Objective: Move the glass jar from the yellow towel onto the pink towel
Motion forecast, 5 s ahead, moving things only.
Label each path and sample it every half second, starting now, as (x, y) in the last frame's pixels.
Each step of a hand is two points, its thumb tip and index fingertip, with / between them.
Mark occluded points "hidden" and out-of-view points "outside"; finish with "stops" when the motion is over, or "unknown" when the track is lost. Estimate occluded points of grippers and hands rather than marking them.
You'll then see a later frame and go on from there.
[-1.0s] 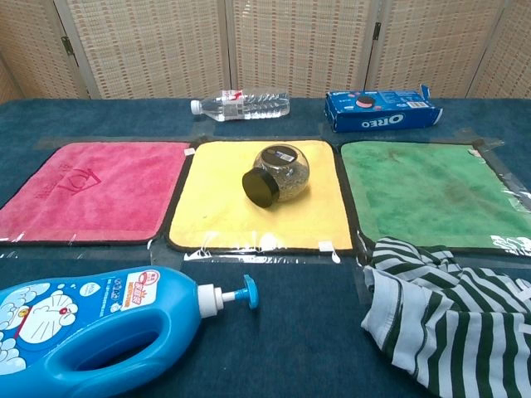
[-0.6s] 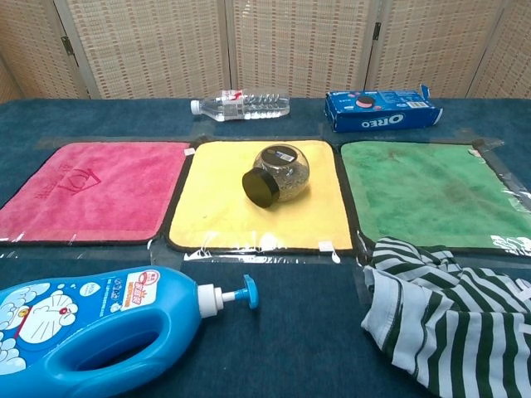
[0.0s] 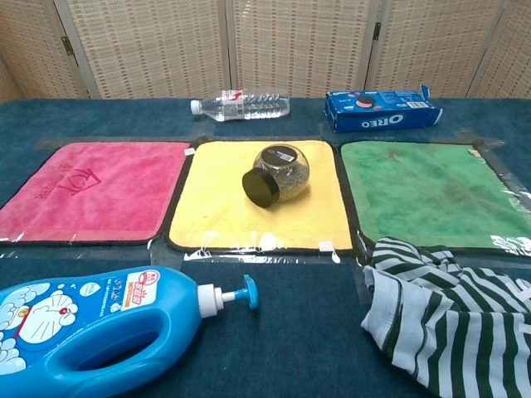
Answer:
glass jar with black lid: (277, 175) (277, 175) (277, 175) (277, 175) (262, 179) (227, 188) (193, 198) (181, 201) stops
left robot hand: outside outside outside outside outside outside outside outside outside (0, 112)/(46, 95) (89, 143)/(158, 137)
right robot hand: outside (443, 151)/(394, 78) (365, 151)/(319, 90) (328, 163)/(282, 104) (295, 171)/(253, 114) (260, 178)/(218, 122) (231, 190)/(187, 130) (229, 181)/(184, 117) (303, 139)/(248, 64) (480, 104)/(411, 7) outside

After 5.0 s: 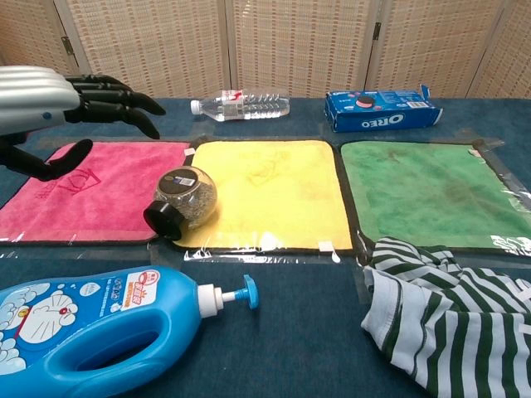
glass jar with black lid: (182, 201) (182, 201) (182, 201) (180, 201) (142, 199) (120, 193) (129, 193) (127, 190) (118, 175) (114, 171) (113, 170)
left robot hand: (89, 143)/(158, 137) (155, 185)/(222, 179) (187, 201)/(238, 201) (178, 216)/(217, 214) (139, 204)/(177, 202) (118, 182)/(154, 182) (121, 205)/(179, 169) (134, 212)/(187, 161) (115, 185)/(173, 137) (105, 179)/(156, 130) (99, 171)/(139, 118)

